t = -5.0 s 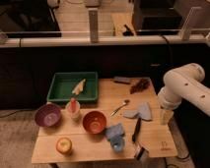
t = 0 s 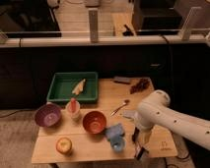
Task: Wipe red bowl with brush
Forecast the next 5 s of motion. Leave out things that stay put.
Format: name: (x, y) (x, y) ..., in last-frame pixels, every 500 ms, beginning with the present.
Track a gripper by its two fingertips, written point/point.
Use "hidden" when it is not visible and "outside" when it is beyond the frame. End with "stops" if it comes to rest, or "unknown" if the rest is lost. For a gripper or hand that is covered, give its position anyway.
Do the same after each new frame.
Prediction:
robot's right gripper: (143, 141)/(129, 120) (142, 143)/(128, 122) (141, 145)/(128, 123) (141, 146)/(128, 125) (141, 147)/(128, 126) (141, 147)/(128, 125) (141, 146)/(128, 125) (141, 146)/(128, 125) (143, 145)/(126, 126) (144, 141)/(124, 127) (144, 136)/(124, 123)

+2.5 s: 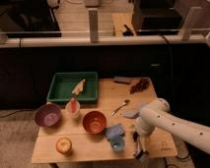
black-handled brush: (139, 141) (138, 140) (138, 140) (138, 139) (138, 138) (138, 137) (138, 138) (137, 136) (136, 132) (135, 128) (130, 125)
robot's right gripper: (141, 147)/(128, 125) (141, 146)/(128, 125) (141, 146)/(128, 125) (143, 145)/(126, 126) (144, 141)/(124, 127) (144, 136)/(124, 123) (140, 134)/(124, 126) (135, 132)/(130, 130) (134, 129)/(133, 128) (136, 121)/(135, 119) (127, 114)/(126, 112)

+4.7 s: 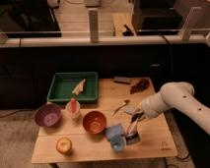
black-handled brush: (134, 127) (127, 125) (120, 122) (113, 120) (105, 118) (98, 116) (94, 114) stops
robot's right gripper: (135, 117)/(134, 115) (119, 112)/(118, 110) (106, 107)/(106, 105) (101, 105)/(101, 103) (97, 105)/(96, 103) (97, 104)/(96, 103) (97, 105)/(96, 103) (98, 105)/(98, 104) stops

